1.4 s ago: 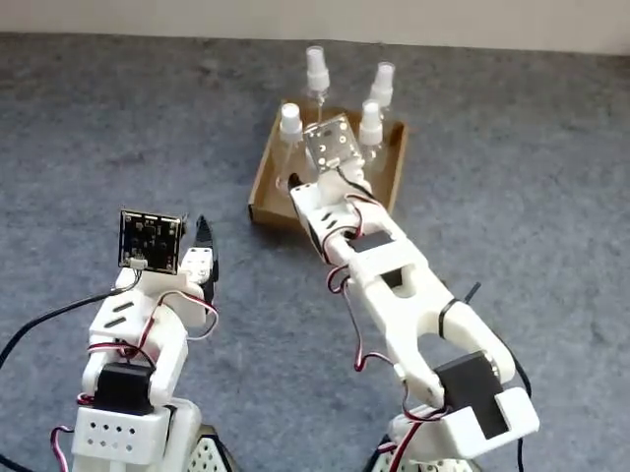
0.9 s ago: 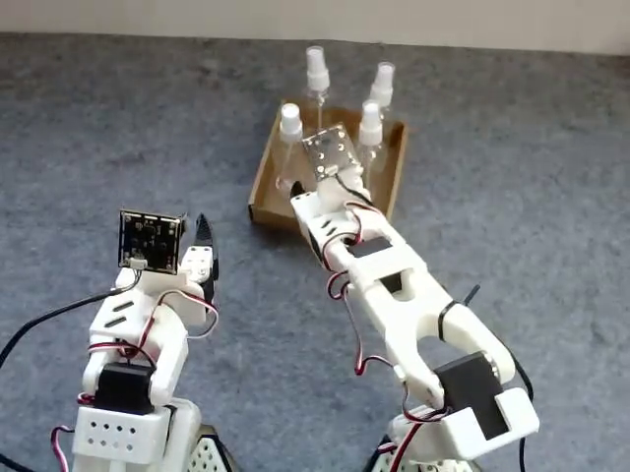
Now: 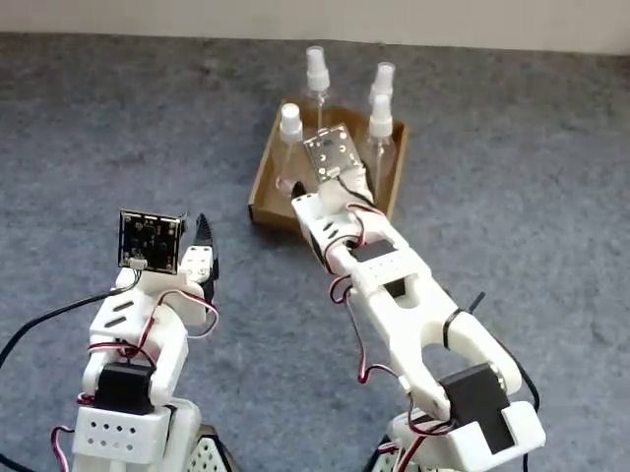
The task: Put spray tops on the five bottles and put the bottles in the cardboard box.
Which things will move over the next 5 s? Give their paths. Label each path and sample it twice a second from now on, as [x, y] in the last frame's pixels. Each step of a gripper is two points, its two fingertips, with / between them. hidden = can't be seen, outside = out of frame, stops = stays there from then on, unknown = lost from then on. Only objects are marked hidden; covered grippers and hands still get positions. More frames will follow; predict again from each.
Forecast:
left gripper: [183, 217]/[202, 214] [174, 217]/[193, 213] [164, 217]/[184, 212] [156, 223]/[176, 217] [151, 251]/[168, 246] [150, 278]/[166, 275] [156, 305]/[172, 302] [157, 311]/[173, 308] stops
right gripper: [298, 182]/[364, 163] [323, 216]/[372, 202] [348, 249]/[380, 240] [370, 279]/[387, 274] [377, 293]/[394, 289] [388, 305]/[405, 304] [406, 316]/[423, 315] stops

